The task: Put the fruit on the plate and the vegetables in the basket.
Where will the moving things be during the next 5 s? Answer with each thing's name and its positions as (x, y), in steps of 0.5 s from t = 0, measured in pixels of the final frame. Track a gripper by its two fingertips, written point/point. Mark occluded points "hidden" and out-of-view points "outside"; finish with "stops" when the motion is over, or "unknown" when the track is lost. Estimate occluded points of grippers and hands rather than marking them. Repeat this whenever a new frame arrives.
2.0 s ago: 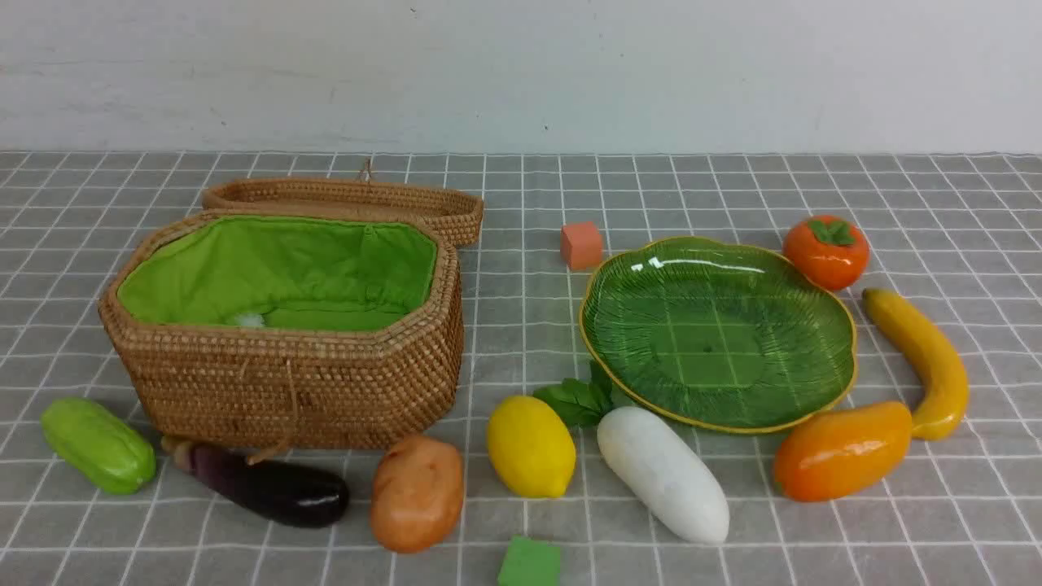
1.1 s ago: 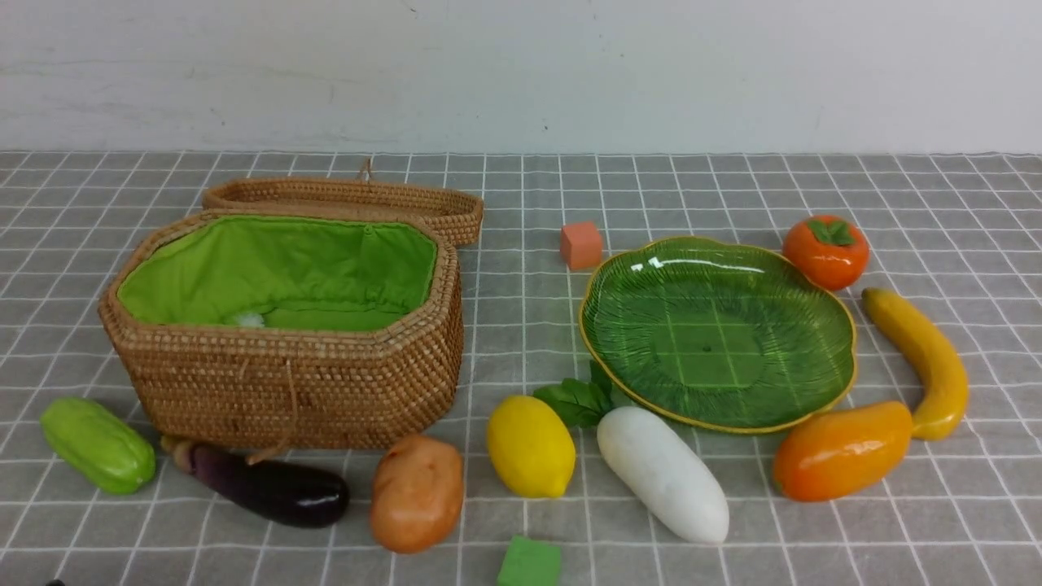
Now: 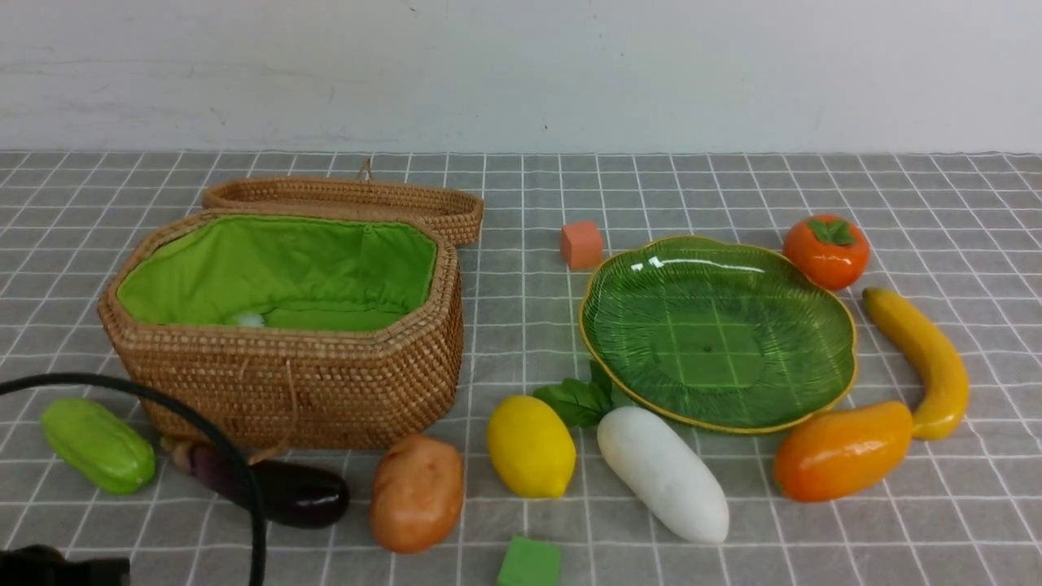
green cucumber: (98, 444) (98, 444) (95, 446) (91, 450) (87, 453) (37, 435) (146, 211) (268, 254) (291, 310) (285, 319) (282, 324)
robot's left gripper: outside (36, 477)/(36, 477) (8, 458)/(34, 436) (26, 474)/(88, 410) (51, 461)/(107, 405) (22, 456)/(80, 420) (115, 128)/(180, 161) (278, 193)/(294, 254) (225, 206)/(268, 241) (261, 522)/(264, 548) (324, 463)/(313, 551)

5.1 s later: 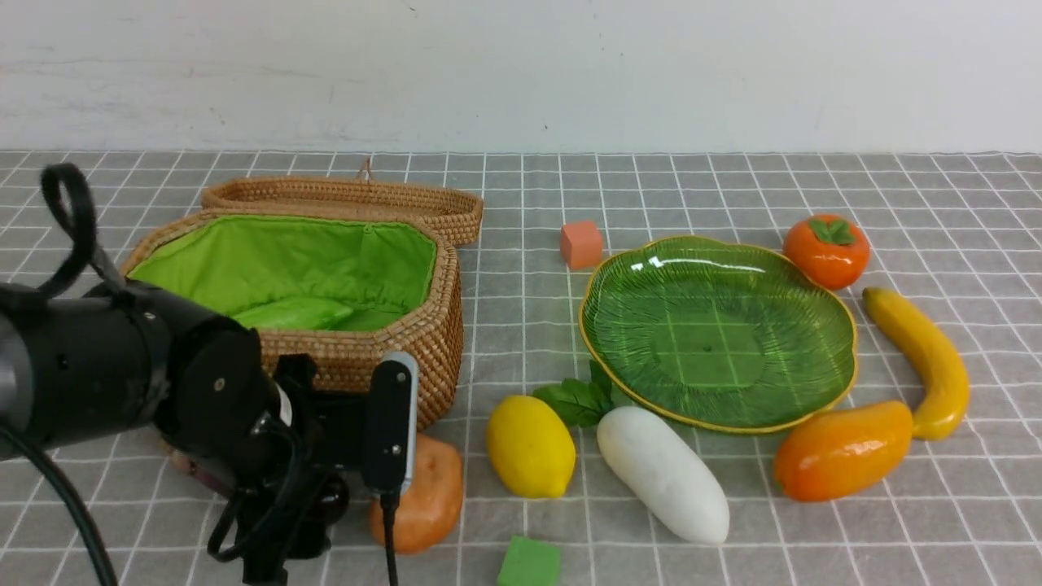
purple eggplant: (264, 485) (257, 490) hidden hidden hidden hidden (332, 330) (332, 330) (332, 330) hidden hidden
brown potato: (417, 493) (417, 493) (417, 493) (417, 493) (417, 493) (417, 493) (417, 493) (417, 493) (408, 469) (385, 408) (340, 354)
robot's left gripper: (330, 463)/(319, 542) (322, 491)/(309, 547) (332, 374)/(336, 439) (302, 187)/(322, 259) (323, 274)/(362, 293) (376, 484)/(447, 502) (382, 457)/(471, 482) (388, 468)/(464, 489) (376, 482)/(456, 500) (381, 448)/(470, 482) (240, 172)/(320, 216)

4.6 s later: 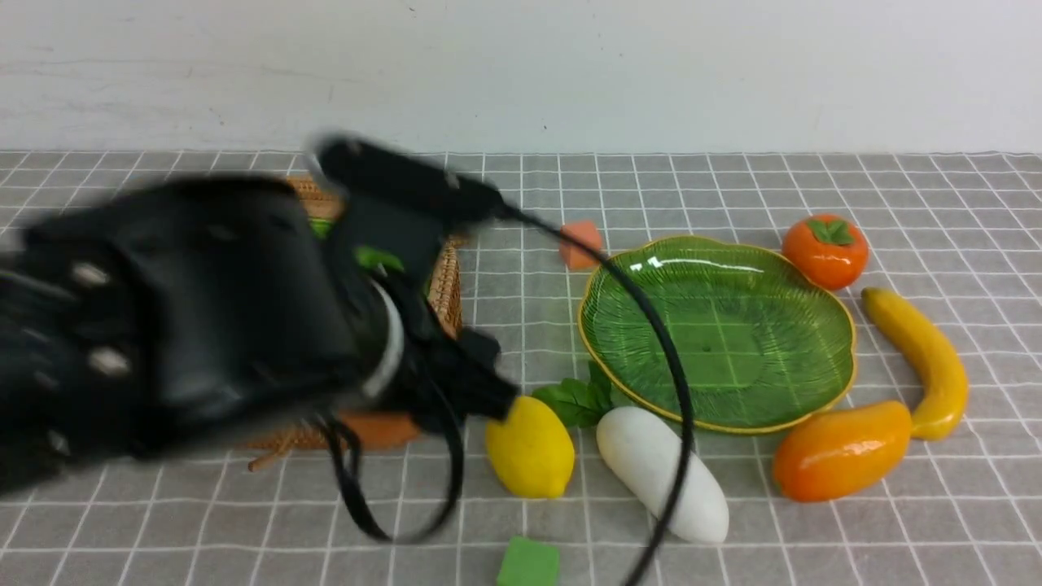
brown potato: (381, 396) (330, 344) (292, 310) (301, 340) hidden hidden hidden hidden hidden (301, 340) hidden
yellow lemon: (531, 446) (531, 446) (531, 446) (531, 446) (531, 446) (531, 446) (529, 447) (529, 444) (530, 438) (577, 400) (684, 330)
robot's left gripper: (349, 335)/(445, 372) (245, 206)/(315, 251) (204, 154)/(288, 201) (268, 207)/(268, 207) (518, 450)/(549, 459) (511, 408)/(608, 414) (498, 443)/(579, 435) (491, 447)/(569, 445) (495, 451)/(569, 451) (497, 404)/(573, 408) (657, 328)/(724, 353)
robot's right gripper: outside outside outside (1008, 506)/(1025, 471) outside outside outside outside outside outside outside

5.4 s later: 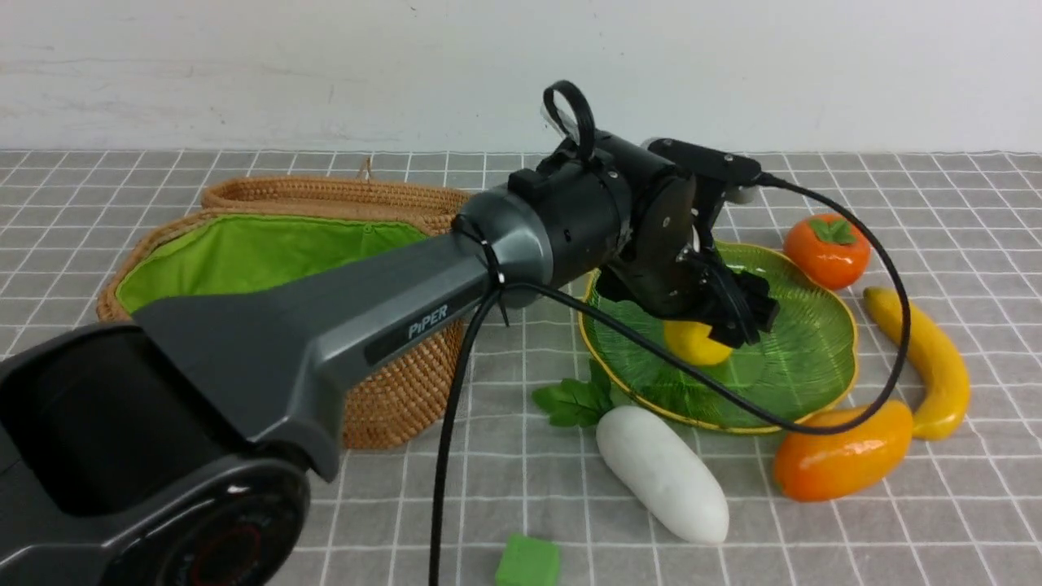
yellow lemon: (697, 329) (682, 306) hidden hidden (752, 322) hidden (761, 321) (754, 326) (746, 332) stops
white radish with green leaves: (650, 461) (650, 461) (646, 462) (643, 463) (629, 455) (493, 340) (308, 223) (331, 287) stops
orange mango: (842, 451) (842, 451) (842, 451) (842, 451) (842, 451) (842, 451) (842, 451) (842, 451) (842, 451) (847, 457) (874, 483)
robot's left gripper: (663, 299)/(742, 330) (620, 111)/(622, 111) (280, 390)/(280, 390) (143, 523)/(143, 523) (153, 541)/(153, 541) (137, 520)/(137, 520) outside (54, 418)/(54, 418) (180, 515)/(180, 515) (181, 516)/(181, 516) (182, 524)/(182, 524)
robot's right gripper: outside outside (760, 498)/(789, 485) (658, 501)/(711, 468) (635, 530)/(686, 495) (528, 377)/(585, 337) (303, 276)/(338, 218) (436, 227)/(481, 182) (848, 317)/(855, 315) (848, 398)/(939, 442) (835, 432)/(912, 470)

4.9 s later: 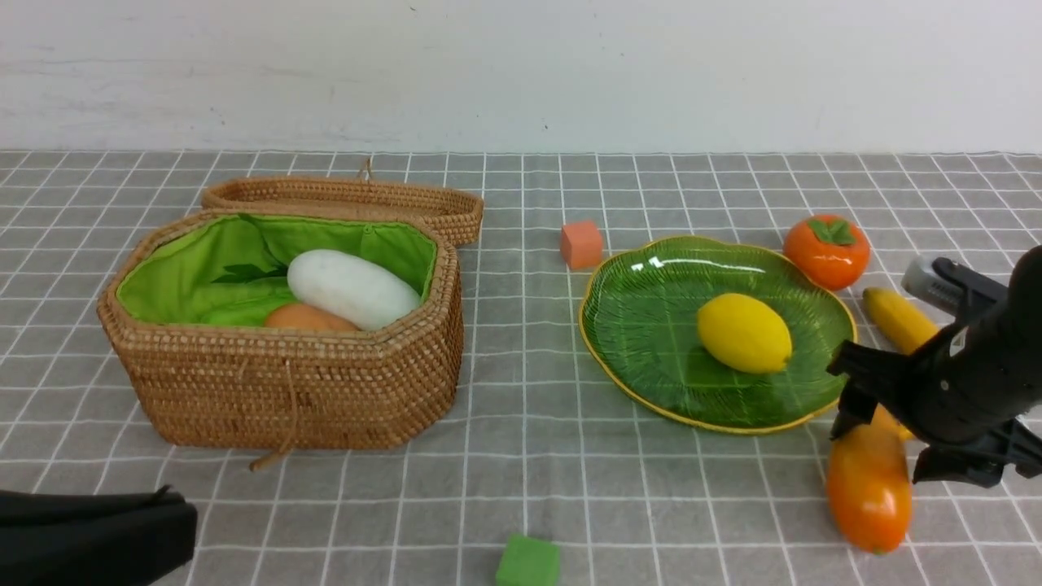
orange mango: (868, 482) (897, 485) (880, 430) (729, 271) (670, 311) (650, 335) (641, 326) stops
yellow banana: (928, 361) (928, 361) (928, 361) (928, 361) (928, 361) (928, 361) (928, 361) (959, 371) (801, 308) (782, 332) (773, 342)
robot's left gripper: (182, 524)/(182, 524) (182, 525)/(182, 525) (187, 472)/(187, 472) (205, 440)/(205, 440) (205, 437)/(205, 437) (207, 438)/(207, 438) (211, 438)/(211, 438) (214, 438)/(214, 439) (214, 438)/(214, 439) (212, 395)/(213, 396) (213, 395)/(213, 396)
robot's right gripper: (834, 428)/(910, 467) (831, 488)/(910, 505) (859, 423)/(935, 435) (649, 302)/(703, 296) (633, 311)/(694, 301) (882, 274)/(944, 273) (906, 375)/(962, 387) (942, 390)/(983, 397) (791, 321)/(829, 321) (822, 263)/(895, 267) (848, 217)/(897, 248)

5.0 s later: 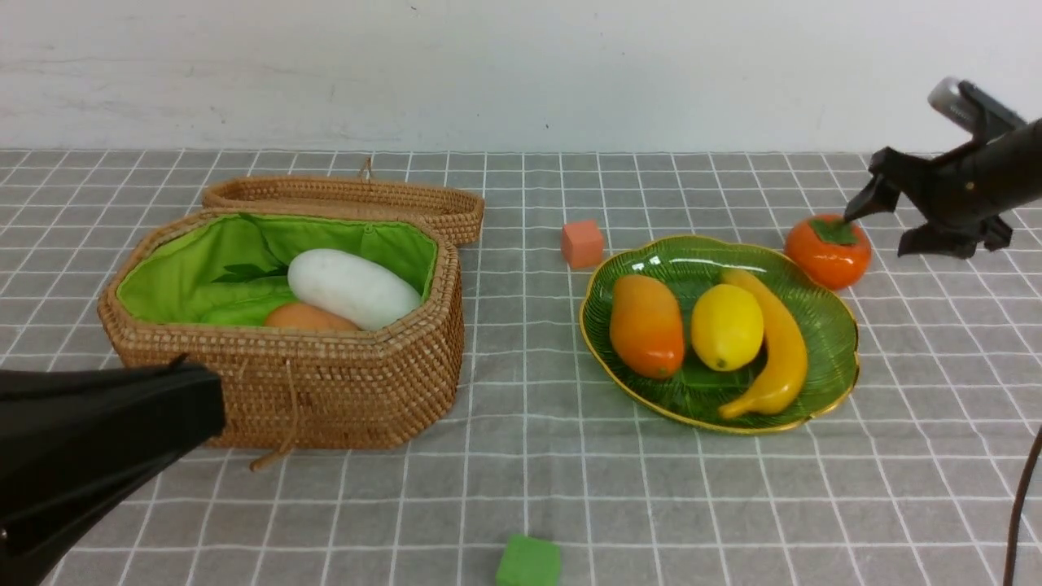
orange-red persimmon: (827, 252) (825, 250) (817, 246) (805, 238) (807, 233) (763, 235) (721, 245) (710, 274) stops
robot's left gripper: (213, 395)/(213, 396) (216, 380)/(217, 381) (213, 375)/(213, 376) (212, 374)/(213, 375) (212, 374)/(213, 375) (212, 374)/(212, 374) (212, 373)/(212, 374) (210, 373)/(210, 373) (169, 489)/(169, 490) (176, 562)/(178, 563) (180, 580)/(183, 583)
robot's right gripper: (848, 214)/(898, 244) (827, 232)/(873, 263) (809, 228)/(853, 260) (782, 228)/(827, 255) (790, 223)/(830, 247) (796, 163)/(843, 177) (695, 239)/(742, 245) (710, 245)/(773, 248) (878, 217)/(883, 216) outside outside

